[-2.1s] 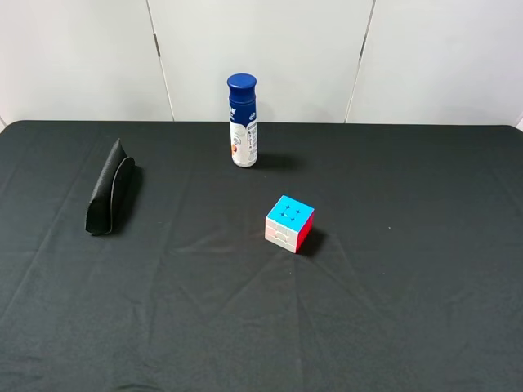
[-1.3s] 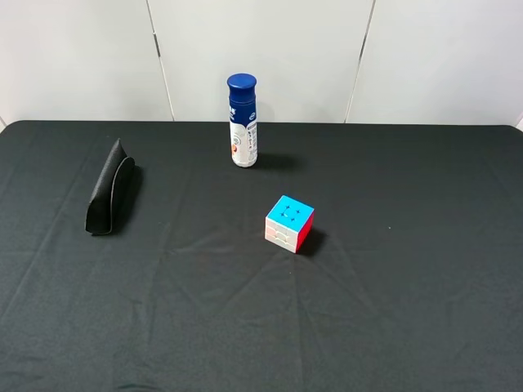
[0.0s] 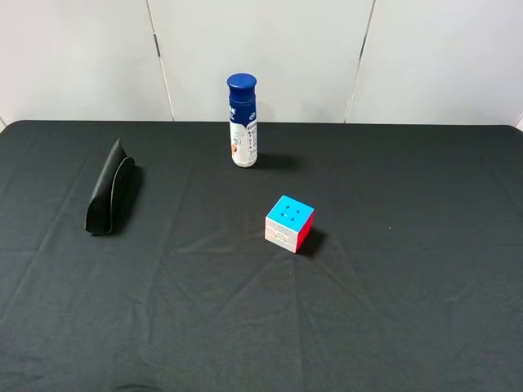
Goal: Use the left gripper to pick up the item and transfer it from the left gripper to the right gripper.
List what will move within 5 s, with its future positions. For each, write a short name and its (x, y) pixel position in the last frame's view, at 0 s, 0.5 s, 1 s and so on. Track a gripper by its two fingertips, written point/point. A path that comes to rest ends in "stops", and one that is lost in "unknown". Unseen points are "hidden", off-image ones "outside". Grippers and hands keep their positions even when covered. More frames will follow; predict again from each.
black leather glasses case: (110, 189) (110, 189) (110, 189) (110, 189) (110, 189) (111, 189) (112, 189) (113, 189) (106, 173) (87, 157) (79, 152)
left gripper: outside outside (0, 198)/(65, 203) (41, 207)/(114, 212) (71, 218)/(136, 220) (79, 219)/(137, 220) (89, 218)/(123, 218) (94, 215)/(117, 216) (88, 198)/(113, 200) (66, 184)/(95, 188) (53, 178)/(87, 183)

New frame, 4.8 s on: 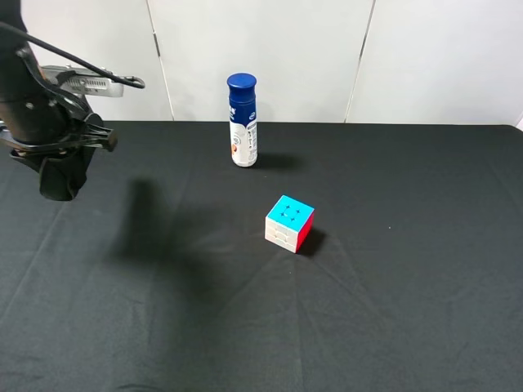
black leather glasses case: (74, 150) (86, 155) (114, 163) (192, 191) (257, 202) (286, 200) (293, 201) (297, 204) (301, 201) (301, 200) (300, 208)
left gripper: (48, 176)/(83, 181) (60, 179)/(94, 186) (86, 183)/(119, 193) (161, 200)/(182, 217) (218, 205)/(231, 230) (243, 206)/(255, 232) (246, 205)/(256, 232) (249, 201)/(253, 229) (253, 199)/(257, 226) (254, 198)/(257, 226) (255, 197)/(253, 229)
right gripper: outside outside outside outside outside (476, 220)/(521, 176) (403, 217)/(457, 166) (334, 223)/(372, 155) (287, 248)/(316, 169) (284, 243)/(310, 172) (294, 224)/(309, 189)

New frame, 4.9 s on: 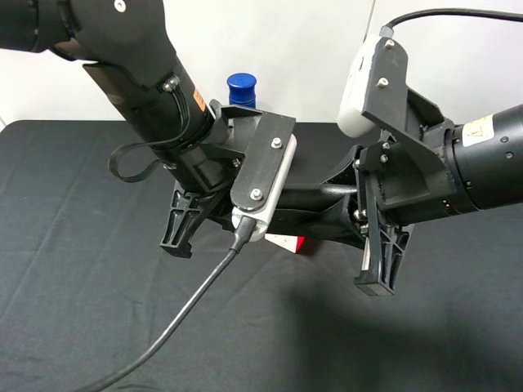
black leather glasses case: (300, 208) (300, 205) (299, 203) (299, 203) (299, 203) (300, 202) (300, 199) stops
left gripper: (254, 198)/(253, 226) (262, 187)/(256, 247) (264, 176)/(257, 255) (258, 146)/(254, 233) (199, 108)/(207, 206) (60, 83)/(81, 197) outside outside outside outside outside
right gripper: (293, 225)/(308, 189) (299, 219)/(313, 187) (299, 218)/(313, 186) (299, 217)/(313, 185) (299, 217)/(313, 185) (298, 217)/(313, 185) (298, 214)/(313, 184) (297, 212)/(313, 182) stops

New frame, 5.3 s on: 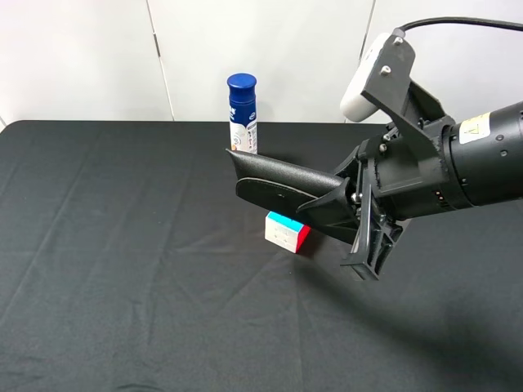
black leather glasses case: (301, 196) (319, 178) (355, 157) (370, 164) (384, 170) (384, 184) (363, 210) (359, 212) stops
right gripper: (297, 210)/(314, 181) (311, 189)/(329, 168) (341, 164)/(361, 151) (355, 169)/(374, 157) (369, 173)/(387, 163) (374, 177)/(394, 165) (368, 182)/(395, 162) (361, 179)/(388, 159) (360, 180)/(389, 161) (392, 175)/(422, 157) (441, 173)/(472, 154)

